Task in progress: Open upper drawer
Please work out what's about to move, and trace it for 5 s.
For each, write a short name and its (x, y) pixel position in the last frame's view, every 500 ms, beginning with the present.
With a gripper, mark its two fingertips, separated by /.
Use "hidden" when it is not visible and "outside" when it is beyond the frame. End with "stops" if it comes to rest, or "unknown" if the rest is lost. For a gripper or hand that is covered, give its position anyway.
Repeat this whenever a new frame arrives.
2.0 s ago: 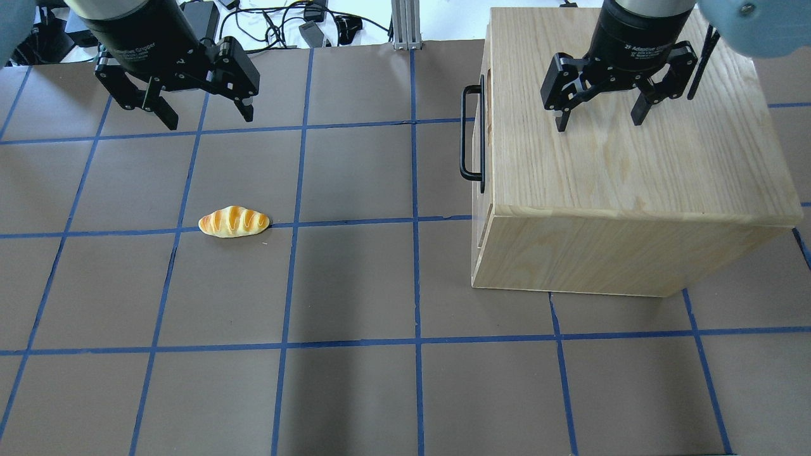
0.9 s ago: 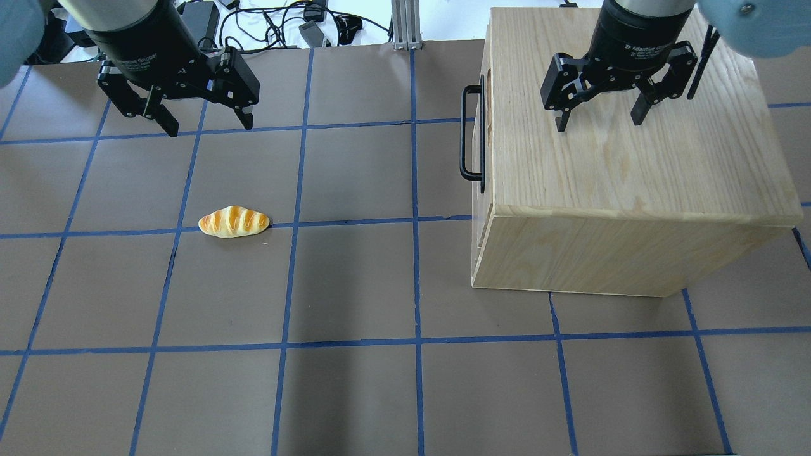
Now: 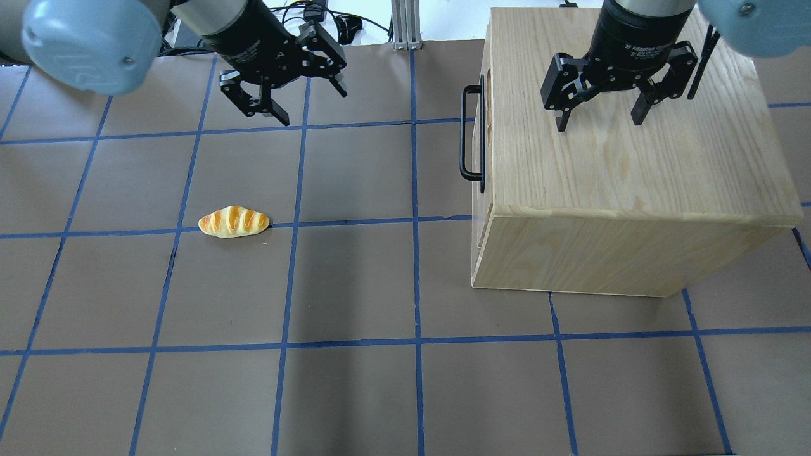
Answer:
wooden upper drawer with black handle: (585, 132) (585, 132) (585, 132) (585, 132) (585, 132) (585, 132) (585, 132) (583, 132) (577, 132) (571, 132) (567, 132)
robot's left gripper: (289, 121)/(342, 95) (374, 129)/(423, 100) (407, 140)/(455, 111) (414, 148)/(462, 122) (420, 148)/(469, 124) (421, 146)/(470, 126) (421, 149)/(470, 130) (422, 150)/(471, 132) (418, 149)/(467, 132) (409, 148)/(458, 135) (402, 146)/(451, 134)

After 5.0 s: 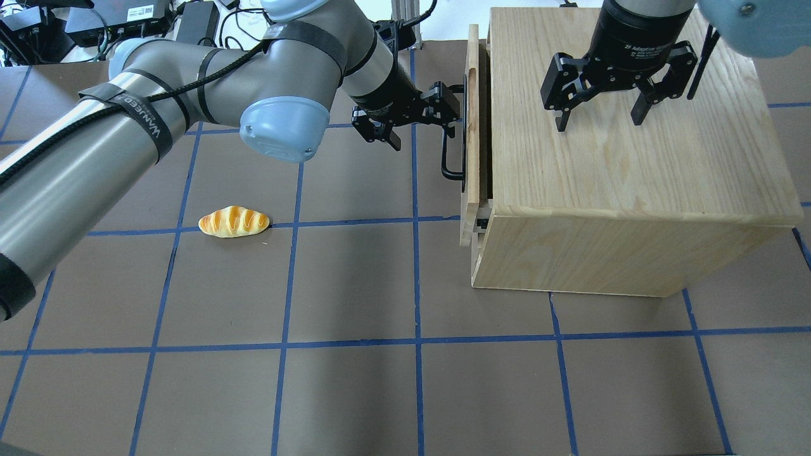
wooden upper drawer with black handle: (566, 132) (558, 132) (529, 132) (510, 132) (497, 132) (486, 132) (466, 132) (464, 132) stops
robot's left gripper: (402, 146)/(451, 134) (386, 146)/(434, 136) (367, 147)/(415, 138) (350, 145)/(398, 135) (333, 147)/(381, 137) (321, 150)/(369, 141) (306, 150)/(353, 140) (296, 149)/(344, 139) (259, 131)/(315, 121) (164, 119)/(234, 121) (154, 121)/(225, 121)

